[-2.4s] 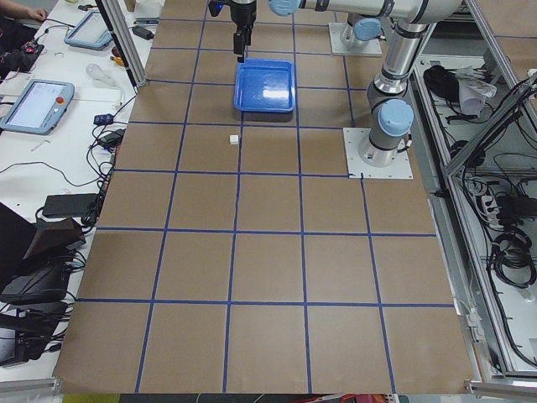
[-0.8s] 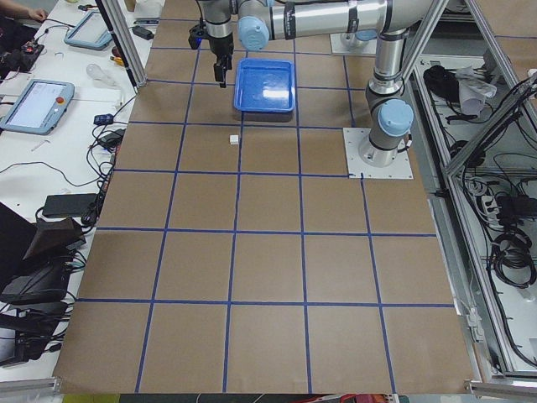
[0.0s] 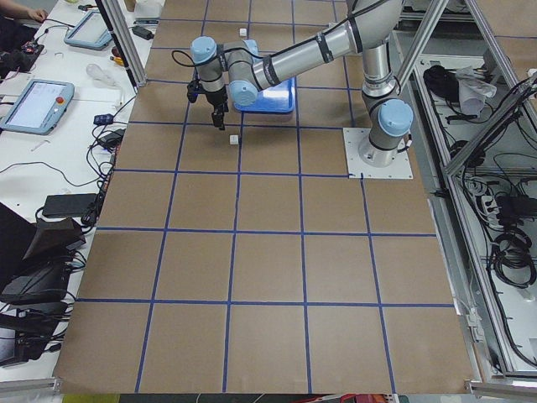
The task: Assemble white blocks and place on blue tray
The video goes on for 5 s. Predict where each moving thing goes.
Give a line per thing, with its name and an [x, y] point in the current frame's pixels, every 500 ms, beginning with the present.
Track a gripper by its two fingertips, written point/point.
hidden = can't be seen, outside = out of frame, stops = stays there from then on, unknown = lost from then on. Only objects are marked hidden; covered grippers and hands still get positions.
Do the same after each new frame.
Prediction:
white block: [234, 139] [234, 139] [234, 139] [234, 139] [233, 136] [231, 125] [236, 106] [247, 86] [265, 80] [267, 82] [267, 85]
robot's left gripper: [223, 130]/[226, 113] [230, 141]/[233, 124] [232, 146]/[235, 130] [233, 148]/[235, 132] [234, 145]/[235, 137] [231, 136]/[232, 129] [233, 110]/[233, 103] [251, 89]/[251, 83] [264, 85]/[264, 79] [266, 87]/[266, 82] [267, 89]/[266, 84]
robot's right gripper: outside [257, 8]/[241, 3] [253, 13]/[236, 10] [252, 19]/[236, 17] [255, 27]/[239, 26] [254, 33]/[238, 32] [251, 34]/[240, 33] [246, 28]/[240, 28] [244, 23]/[238, 22] [247, 27]/[240, 26] [249, 32]/[242, 31]

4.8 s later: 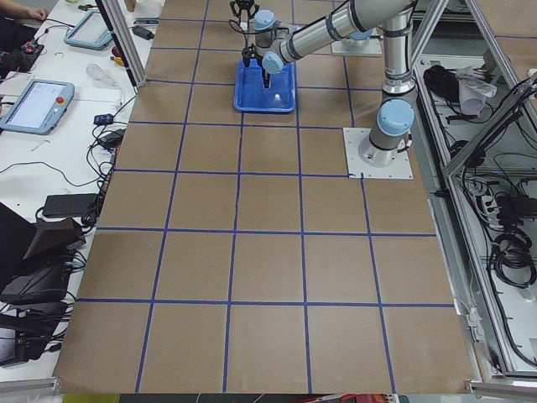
white block: [268, 83] [266, 88] [264, 92] [261, 95] [260, 96] [263, 92] [265, 90] stops
white block: [244, 25] [247, 34] [249, 40] hidden hidden hidden hidden hidden hidden hidden hidden
robot's left gripper: [267, 88]/[266, 83] [266, 94]/[266, 87] [261, 97]/[261, 85] [257, 100]/[257, 87] [262, 102]/[261, 93] [264, 95]/[264, 95] stops
robot's right gripper: [247, 29]/[240, 28] [251, 37]/[243, 37] [254, 44]/[247, 43] [258, 56]/[251, 55] [262, 73]/[255, 73] [263, 78]/[256, 77] [263, 82]/[256, 81] [264, 83]/[257, 83] stops

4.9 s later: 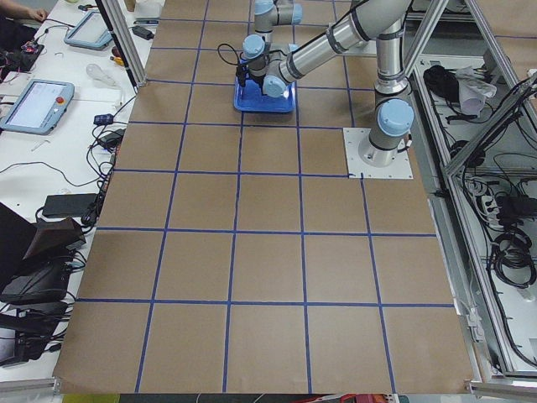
robot's left gripper: [265, 93]/[265, 93] [265, 92]/[265, 92] [265, 92]/[265, 92] [265, 92]/[265, 92] [265, 93]/[265, 93] [266, 92]/[266, 92] [266, 90]/[266, 90] [254, 83]/[254, 82] [243, 73]/[243, 73] [242, 61]/[242, 61] [243, 59]/[246, 46]
robot's right gripper: [267, 85]/[260, 84] [268, 85]/[261, 85] [270, 85]/[262, 85] [273, 81]/[255, 80] [269, 58]/[250, 58] [261, 22]/[242, 22] outside outside outside outside outside

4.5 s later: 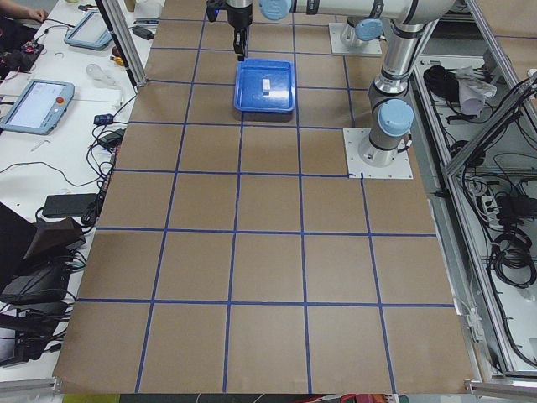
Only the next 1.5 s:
robot's left gripper: [242, 61]/[242, 61] [243, 59]/[246, 46] stops

